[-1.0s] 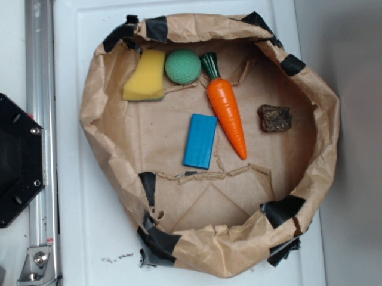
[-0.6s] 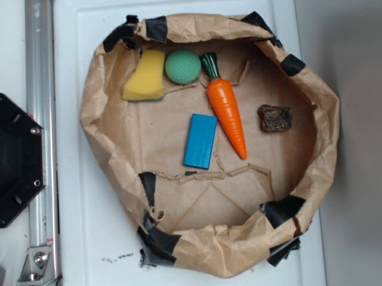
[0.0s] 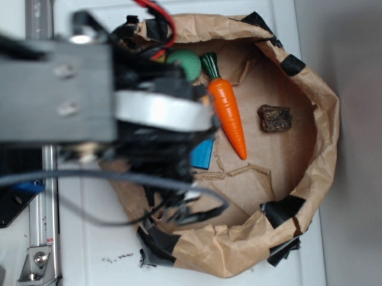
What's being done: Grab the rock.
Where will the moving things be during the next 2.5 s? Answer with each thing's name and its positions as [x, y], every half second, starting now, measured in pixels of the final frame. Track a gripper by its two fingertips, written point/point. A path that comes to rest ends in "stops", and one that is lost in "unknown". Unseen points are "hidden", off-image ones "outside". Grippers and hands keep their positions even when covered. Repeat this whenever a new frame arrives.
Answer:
brown rock: [275, 119] [275, 119] hidden hidden hidden [191, 87]
orange toy carrot: [225, 107] hidden [223, 110] [221, 110] [214, 111] [207, 112]
blue rectangular block: [200, 141] [199, 141] [196, 141] [195, 141] [192, 141] [190, 141]
robot's right gripper: [157, 95]/[178, 167] [235, 85]/[251, 139] [263, 83]/[277, 134] [281, 86]/[291, 126] [244, 72]/[251, 114] [196, 56]/[220, 106]

